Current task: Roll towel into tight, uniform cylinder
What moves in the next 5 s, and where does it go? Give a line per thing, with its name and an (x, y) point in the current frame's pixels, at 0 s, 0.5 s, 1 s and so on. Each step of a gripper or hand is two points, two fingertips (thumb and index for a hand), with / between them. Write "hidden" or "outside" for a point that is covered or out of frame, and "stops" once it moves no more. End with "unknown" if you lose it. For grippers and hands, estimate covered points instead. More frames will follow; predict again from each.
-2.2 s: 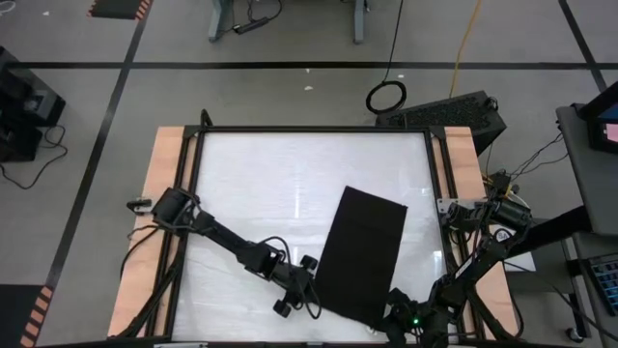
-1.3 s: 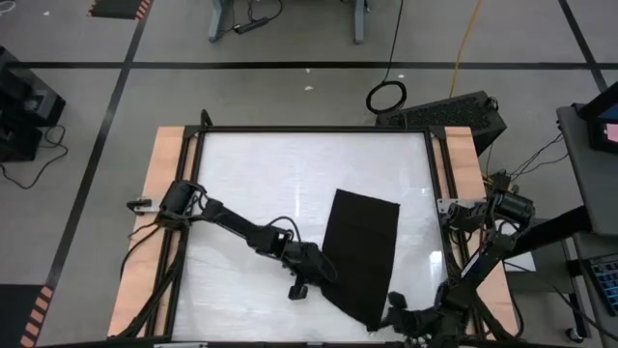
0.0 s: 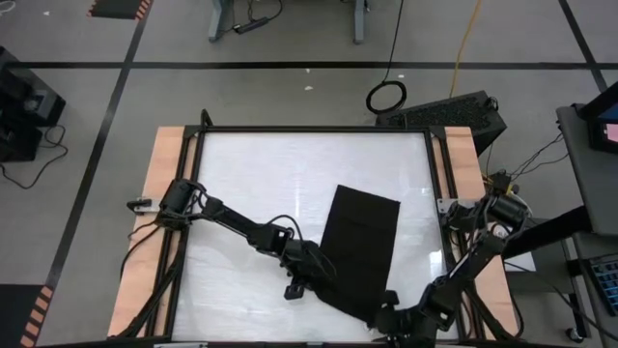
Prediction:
robot's right gripper: (373, 340)/(371, 329) (361, 330)/(358, 319) (375, 330)/(372, 320) (381, 334)/(377, 323) (363, 329)/(358, 318) (371, 332)/(366, 322) (381, 330)/(377, 320) (381, 321)/(381, 320) (379, 318)/(378, 316) (386, 322)/(384, 313) (388, 304)/(388, 295)

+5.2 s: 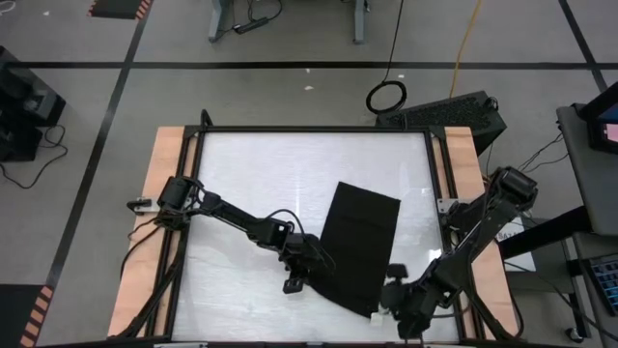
black towel: (357, 248) (357, 248) (357, 248) (353, 248) (344, 254) stops
robot's left gripper: (309, 284)/(309, 284) (310, 282)/(310, 282) (309, 281)/(309, 281) (306, 288)/(306, 288) (299, 300)/(299, 300) (298, 299)/(298, 300) (299, 296)/(296, 307) (307, 293)/(299, 306) (311, 286)/(304, 298) (307, 289)/(306, 290) (307, 294)/(307, 294)
robot's right gripper: (385, 312)/(383, 302) (363, 330)/(359, 315) (371, 322)/(369, 309) (372, 316)/(372, 315) (371, 320)/(371, 320) (372, 315)/(372, 315) (373, 311)/(373, 311) (373, 310)/(373, 310) (372, 309)/(372, 309) (374, 312)/(376, 307) (391, 318)/(388, 303)

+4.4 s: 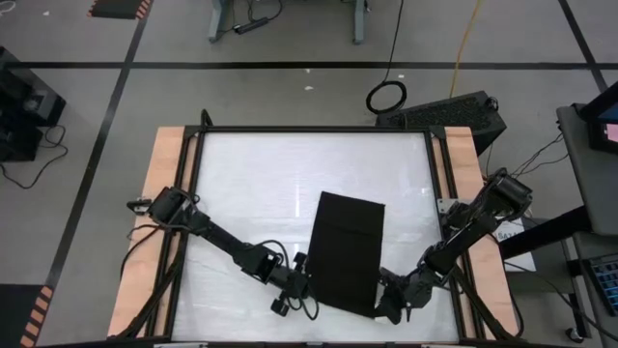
black towel: (344, 254) (343, 255) (342, 254) (340, 251) (337, 249) (335, 250) stops
robot's left gripper: (307, 289)/(306, 290) (306, 294)/(306, 295) (309, 289)/(309, 289) (307, 289)/(307, 289) (305, 292)/(305, 292) (295, 296)/(295, 296) (292, 300)/(292, 300) (295, 298)/(295, 298) (295, 294)/(293, 300) (303, 292)/(296, 303) (307, 293)/(300, 303)
robot's right gripper: (372, 311)/(373, 309) (392, 315)/(391, 302) (375, 333)/(369, 319) (365, 312)/(362, 301) (369, 305)/(367, 294) (367, 312)/(367, 311) (362, 305)/(362, 305) (362, 302)/(362, 302) (363, 296)/(363, 295) (361, 293)/(362, 293) (358, 289)/(359, 289)

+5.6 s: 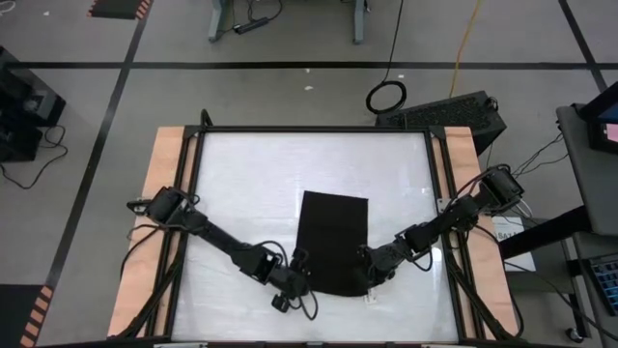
black towel: (331, 244) (331, 247) (330, 251) (330, 249) (329, 246) (328, 246) (336, 252) (341, 252) stops
passer-by's hand: outside outside outside outside outside outside outside outside (365, 24)/(369, 30) (244, 13)/(249, 18) (145, 9)/(150, 15)
robot's left gripper: (310, 280)/(306, 291) (306, 290)/(305, 292) (307, 293)/(306, 294) (306, 289)/(306, 289) (304, 286)/(304, 286) (303, 288)/(303, 288) (305, 288)/(301, 295) (303, 289)/(295, 300) (308, 277)/(301, 288) (326, 264)/(321, 276) (324, 252)/(320, 263)
robot's right gripper: (358, 290)/(358, 290) (353, 288)/(356, 284) (364, 290)/(361, 281) (361, 308)/(356, 295) (360, 300)/(355, 284) (356, 289)/(355, 283) (362, 298)/(362, 298) (362, 300)/(362, 300) (354, 301)/(354, 300) (362, 298)/(362, 297) (367, 304)/(367, 304)

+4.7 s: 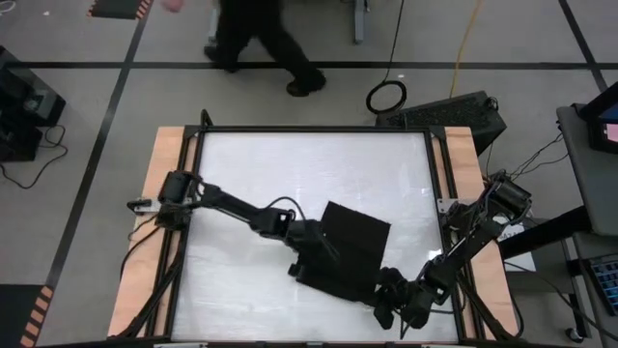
passer-by's hand: (163, 5)/(169, 11) (133, 12)/(138, 17) outside outside outside outside outside outside outside outside outside
robot's left gripper: (325, 256)/(320, 267) (316, 250)/(313, 261) (318, 250)/(316, 261) (312, 279)/(303, 291) (313, 280)/(304, 292) (310, 284)/(309, 285) (306, 288)/(305, 289) (306, 290)/(306, 290) (304, 293)/(303, 294) (302, 292)/(302, 293) (311, 279)/(308, 288)
robot's right gripper: (365, 300)/(365, 300) (368, 303)/(368, 303) (367, 303)/(367, 303) (367, 303)/(367, 303) (367, 304)/(367, 303) (366, 305)/(366, 305) (368, 313)/(370, 306) (378, 325)/(374, 309) (367, 319)/(366, 299) (364, 307)/(364, 298) (367, 302)/(367, 302)

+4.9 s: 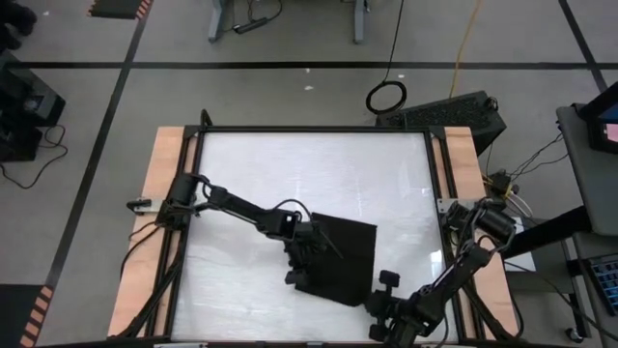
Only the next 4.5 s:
black towel: (337, 258) (349, 262) (356, 266) (357, 270) (354, 275) (347, 280) (341, 280) (340, 258) (336, 235) (338, 230)
robot's left gripper: (309, 285)/(307, 292) (315, 279)/(308, 290) (318, 275)/(310, 286) (320, 271)/(310, 285) (319, 278)/(316, 283) (306, 292)/(305, 292) (301, 292)/(301, 292) (306, 277)/(306, 277) (312, 262)/(312, 263) (313, 256)/(313, 257)
robot's right gripper: (365, 300)/(365, 300) (369, 309)/(369, 309) (365, 317)/(365, 316) (364, 317)/(364, 317) (365, 318)/(365, 318) (376, 336)/(376, 326) (374, 298)/(377, 288) (369, 260)/(370, 256) (367, 226)/(368, 223) (373, 247)/(373, 236)

